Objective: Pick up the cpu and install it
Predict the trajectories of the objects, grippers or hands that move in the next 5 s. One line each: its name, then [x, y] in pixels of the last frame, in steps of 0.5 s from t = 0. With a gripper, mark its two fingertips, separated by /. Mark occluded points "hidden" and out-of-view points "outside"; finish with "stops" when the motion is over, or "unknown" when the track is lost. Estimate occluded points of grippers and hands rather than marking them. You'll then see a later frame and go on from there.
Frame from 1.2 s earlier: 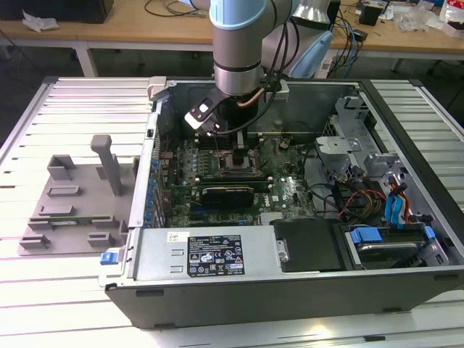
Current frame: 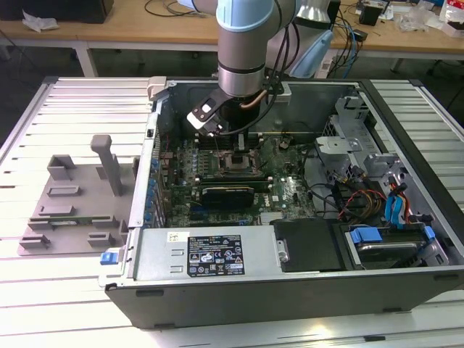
gripper: [237, 162]/[237, 161] [237, 162]/[237, 162] [237, 161]/[237, 161] [238, 155]/[237, 155] [238, 151]/[238, 151] [239, 151]/[239, 151] [239, 151]/[239, 151] [239, 151]/[239, 151] [239, 150]/[239, 150] [240, 145]/[240, 144] [240, 137]/[240, 137]

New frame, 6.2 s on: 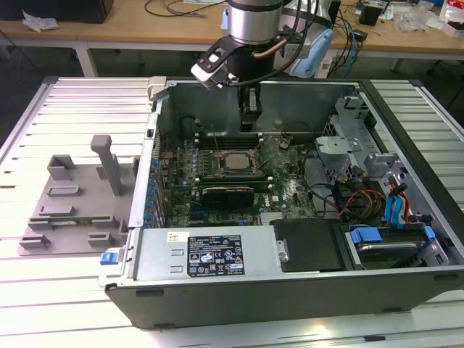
metal CPU socket retention plate: [268, 152] [268, 152] [268, 152] [268, 152] [268, 152] [268, 152] [268, 152] [265, 151] [263, 151] [260, 151] [257, 150]
gripper: [246, 132]/[246, 132] [256, 132]/[256, 132] [268, 132]/[268, 132] [280, 132]/[280, 132] [287, 132]/[287, 132] [286, 137]/[286, 137] [285, 142]/[285, 141] [284, 146]/[284, 146] [284, 148]/[283, 147] [281, 148]/[281, 148] [271, 148]/[271, 148]

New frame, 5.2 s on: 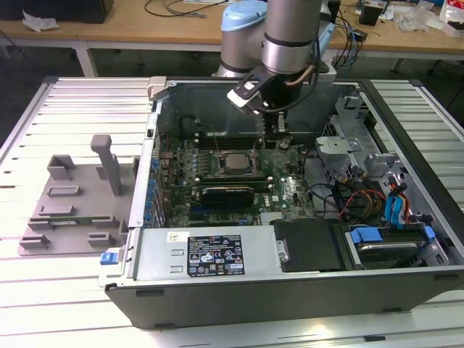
metal CPU socket retention plate: [256, 150] [244, 155] [239, 160] stops
gripper: [265, 148]/[265, 148] [252, 149]/[252, 148] stops

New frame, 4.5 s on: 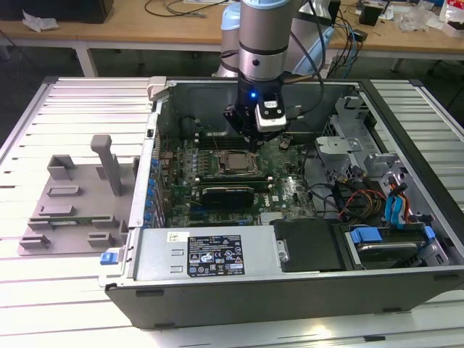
gripper: [254, 151]/[253, 151] [252, 152]/[252, 152] [250, 152]/[250, 152] [246, 152]/[246, 152] [241, 153]/[240, 153] [234, 154]/[234, 154] [228, 159]/[228, 159] [227, 161]/[226, 161] stops

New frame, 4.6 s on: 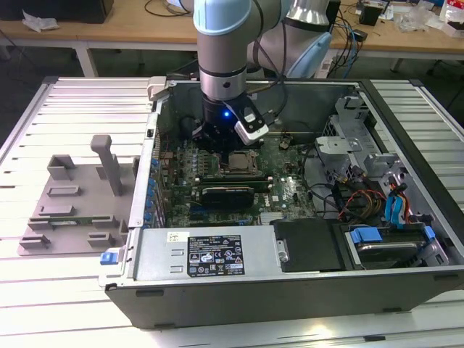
gripper: [225, 163]/[225, 163] [225, 163]/[225, 163] [225, 162]/[225, 162] [225, 157]/[225, 157] [239, 157]/[238, 157] [239, 153]/[239, 153] [239, 153]/[239, 153] [239, 153]/[239, 153] [239, 153]/[239, 153] [240, 150]/[239, 150] [241, 143]/[240, 143]

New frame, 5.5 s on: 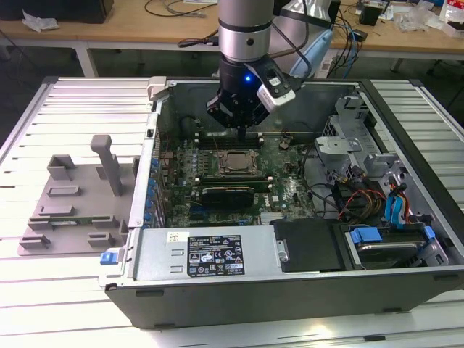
gripper: [241, 141]/[240, 141] [239, 141]/[238, 141] [231, 142]/[231, 142] [220, 142]/[219, 142] [212, 142]/[211, 142] [208, 142]/[208, 142] [207, 138]/[207, 138] [205, 134]/[205, 134] stops

